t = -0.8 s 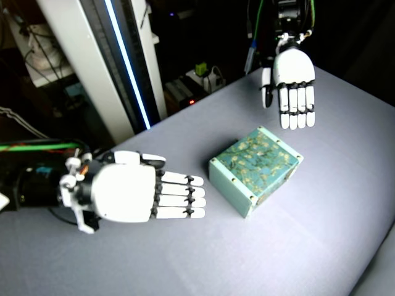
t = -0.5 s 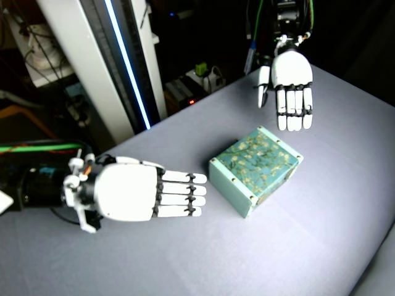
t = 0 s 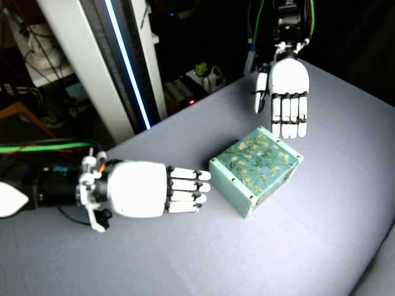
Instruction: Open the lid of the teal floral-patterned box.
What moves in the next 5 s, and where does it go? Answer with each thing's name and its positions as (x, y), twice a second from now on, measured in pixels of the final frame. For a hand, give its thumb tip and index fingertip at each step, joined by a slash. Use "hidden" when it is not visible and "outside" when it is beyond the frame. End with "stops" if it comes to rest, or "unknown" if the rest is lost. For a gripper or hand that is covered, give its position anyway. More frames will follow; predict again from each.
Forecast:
teal floral-patterned box: (255, 171) (253, 172) (255, 172) (256, 172) (257, 172) (258, 172) (261, 172) (262, 170) (262, 171) stops
left robot hand: (170, 173)/(210, 176) (174, 173)/(212, 176) (175, 172)/(215, 175) (176, 169)/(218, 175) (177, 162)/(221, 175) (179, 154)/(223, 175) (189, 152)/(234, 176) (196, 151)/(243, 178) (201, 160)/(248, 190) (207, 168)/(254, 199) (210, 174)/(256, 206)
right robot hand: (257, 113)/(276, 137) (252, 118)/(270, 141) (257, 118)/(276, 142) (261, 118)/(281, 143) (264, 118)/(283, 142) (264, 118)/(286, 142) (268, 118)/(297, 138) (270, 117)/(306, 135) (270, 121)/(313, 141) (264, 123)/(318, 146) (272, 128)/(323, 148)

